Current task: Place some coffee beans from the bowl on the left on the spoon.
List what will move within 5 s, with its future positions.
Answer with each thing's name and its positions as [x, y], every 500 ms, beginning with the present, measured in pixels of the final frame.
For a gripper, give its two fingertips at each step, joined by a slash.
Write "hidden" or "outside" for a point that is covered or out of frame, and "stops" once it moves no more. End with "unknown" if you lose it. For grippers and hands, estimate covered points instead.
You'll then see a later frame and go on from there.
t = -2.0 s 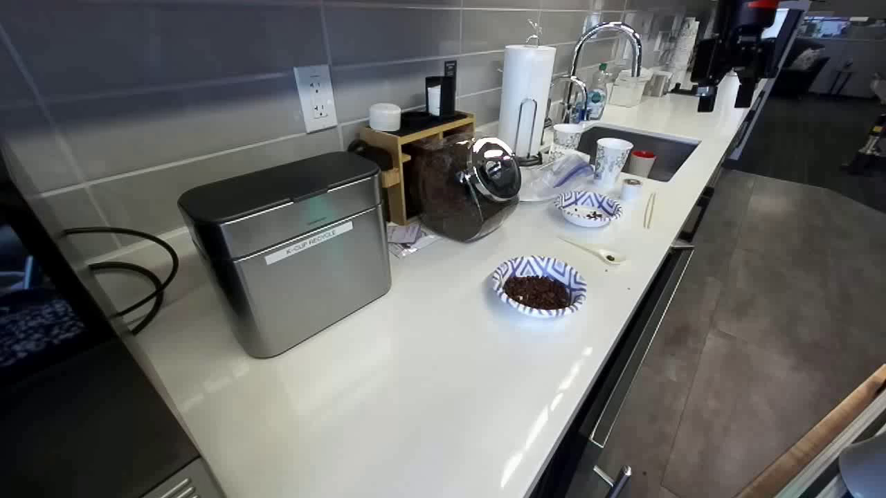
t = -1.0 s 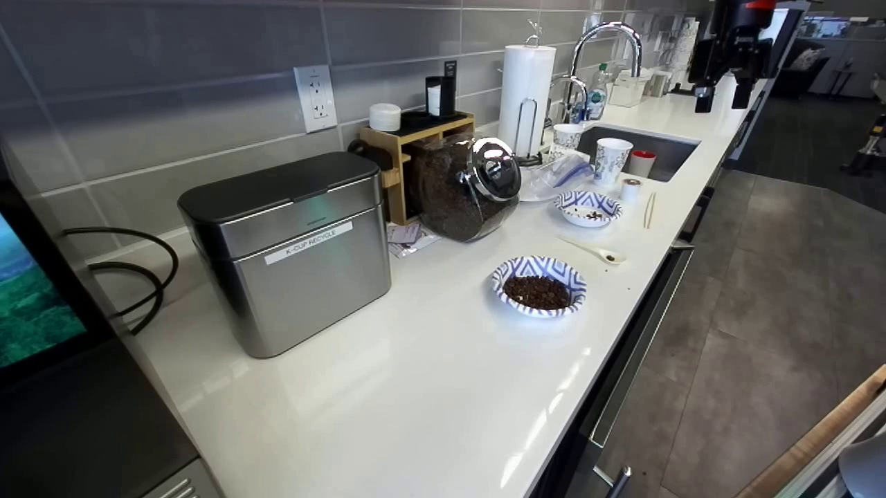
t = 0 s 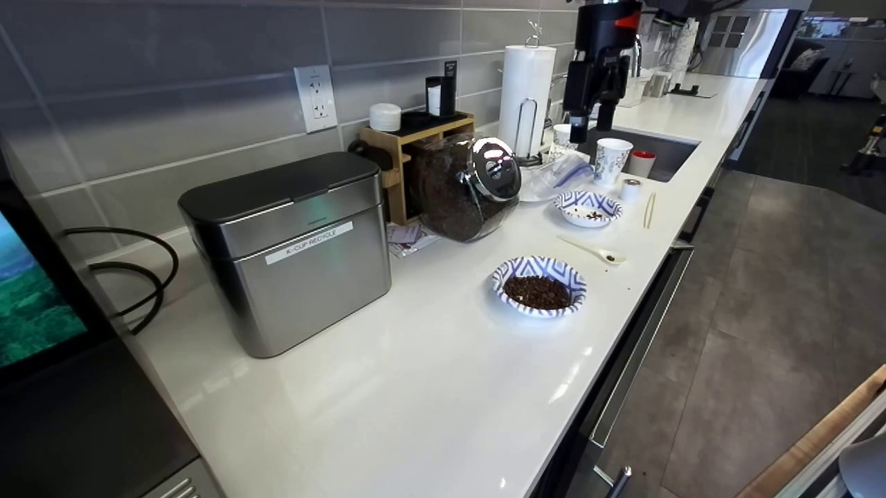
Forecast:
gripper: [602, 131]/[578, 142] [591, 134]/[568, 145] [584, 155]/[563, 168] [571, 196]/[554, 214] [544, 226]/[527, 251] [532, 246]/[517, 273] [540, 260]/[524, 288] [544, 270]/[528, 297] [546, 275]/[531, 299] [548, 279]/[532, 302] [544, 288]/[535, 300]

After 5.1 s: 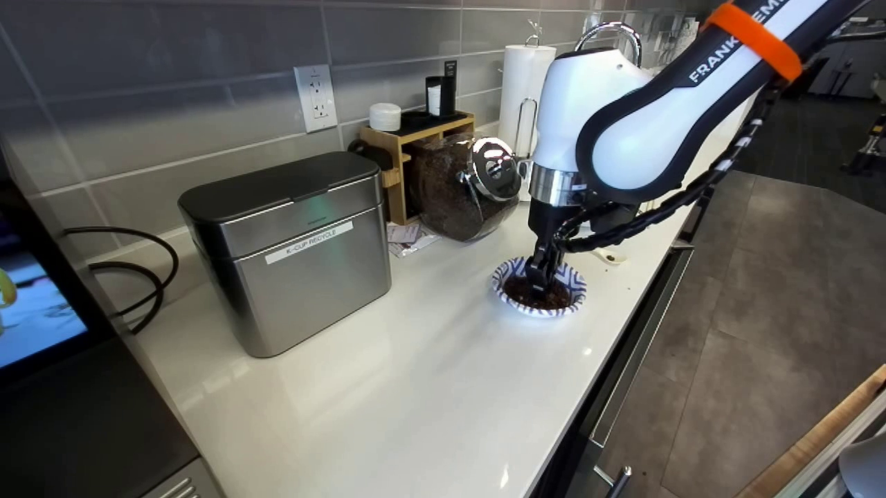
pinch of brown coffee beans: hidden hidden [543, 268] [572, 250] [617, 239] [626, 241] [623, 249] [617, 252] [615, 255] stops
gripper: [542, 291]/[537, 298] [538, 290]/[537, 292] [540, 267]/[538, 268] [572, 248]/[571, 250] [614, 239]/[613, 240] [624, 240]/[623, 242] [622, 248]/[621, 250] [616, 250]/[615, 251] [617, 249]/[612, 254] [624, 240]/[607, 255] [626, 235]/[606, 252]

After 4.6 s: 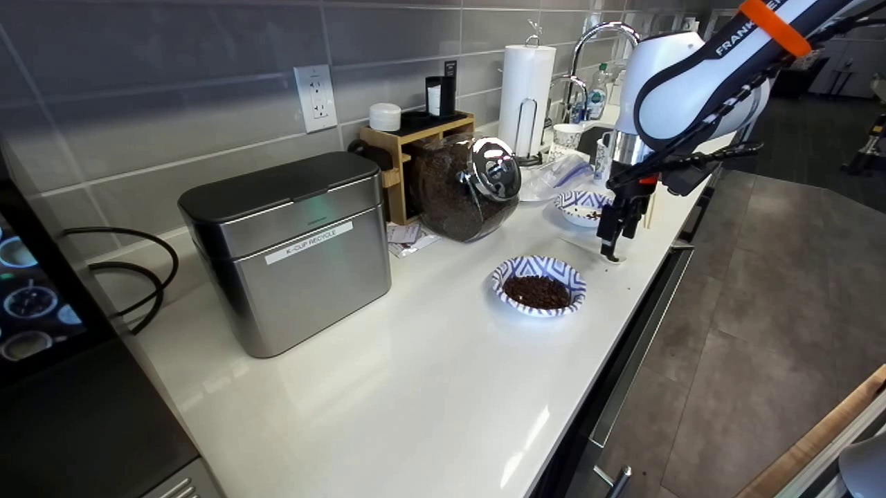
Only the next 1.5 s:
gripper: [625, 238]/[606, 254] [625, 234]/[605, 252] [640, 212]/[619, 228] [669, 185]/[648, 201]

